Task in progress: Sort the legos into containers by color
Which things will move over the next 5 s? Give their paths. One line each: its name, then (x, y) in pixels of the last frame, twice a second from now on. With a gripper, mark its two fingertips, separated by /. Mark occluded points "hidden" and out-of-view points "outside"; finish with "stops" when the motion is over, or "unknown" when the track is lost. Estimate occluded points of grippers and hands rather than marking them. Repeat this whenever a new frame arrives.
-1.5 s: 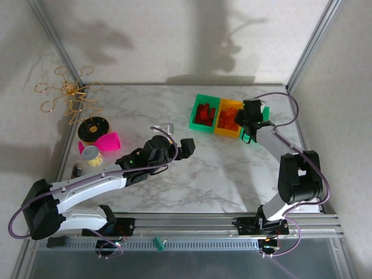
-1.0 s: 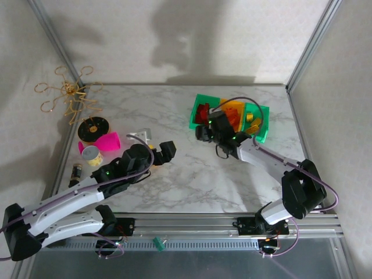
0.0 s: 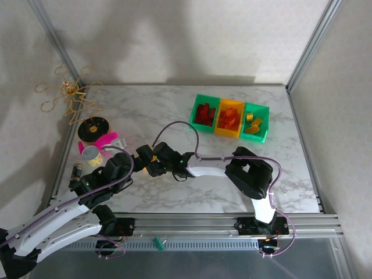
yellow lego brick: (154, 159) (164, 152) (175, 145) (185, 138) hidden hidden hidden hidden (249, 123) stops
robot's left gripper: (129, 156)/(147, 147) (127, 155)/(145, 146) (127, 155)/(145, 146) (140, 152)/(158, 145) (161, 142)/(179, 138) (172, 138)/(190, 135) (169, 136)/(187, 133) (154, 139)/(172, 134) (134, 147)/(153, 138) (123, 152)/(141, 141) (122, 152)/(140, 141)
robot's right gripper: (150, 168)/(162, 160) (152, 166)/(161, 161) (157, 164)/(162, 161) (185, 144)/(190, 143) (235, 120)/(241, 122) (250, 118)/(257, 122) (237, 112)/(248, 116) (196, 128)/(212, 128) (161, 158)/(176, 152) (142, 167)/(156, 158) (141, 166)/(150, 160)

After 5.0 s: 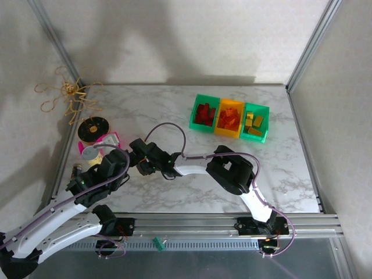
robot's left gripper: (122, 152)/(140, 141) (123, 151)/(140, 140) (134, 147)/(152, 139) (161, 141)/(180, 137) (178, 140)/(197, 138) (174, 138)/(194, 137) (161, 133)/(180, 130) (137, 143)/(155, 136) (127, 150)/(145, 140) (123, 150)/(141, 139) (123, 151)/(141, 140)
robot's right gripper: (140, 167)/(150, 160) (146, 165)/(151, 161) (167, 146)/(172, 144) (218, 121)/(224, 122) (252, 115)/(257, 118) (252, 109)/(261, 114) (223, 110)/(237, 113) (177, 138)/(193, 133) (157, 153)/(170, 145) (144, 157)/(155, 148) (144, 153)/(149, 147)

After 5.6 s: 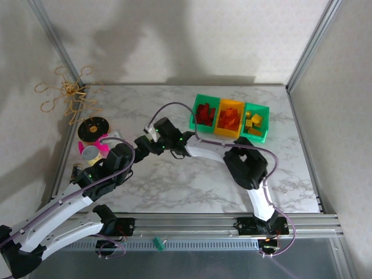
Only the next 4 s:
yellow lego brick: hidden (187, 123) hidden hidden hidden (249, 119) stops
robot's left gripper: (125, 148)/(144, 138) (147, 138)/(166, 132) (183, 139)/(202, 138) (191, 139)/(210, 139) (189, 137)/(208, 137) (137, 118)/(155, 109) (91, 141)/(109, 128) (102, 139)/(122, 132) (104, 135)/(124, 130)
robot's right gripper: (149, 146)/(152, 143) (188, 128)/(192, 127) (245, 116)/(249, 118) (256, 115)/(259, 117) (251, 112)/(260, 116) (256, 115)/(276, 123) (267, 133)/(286, 143) (249, 135)/(268, 138) (249, 134)/(269, 136)

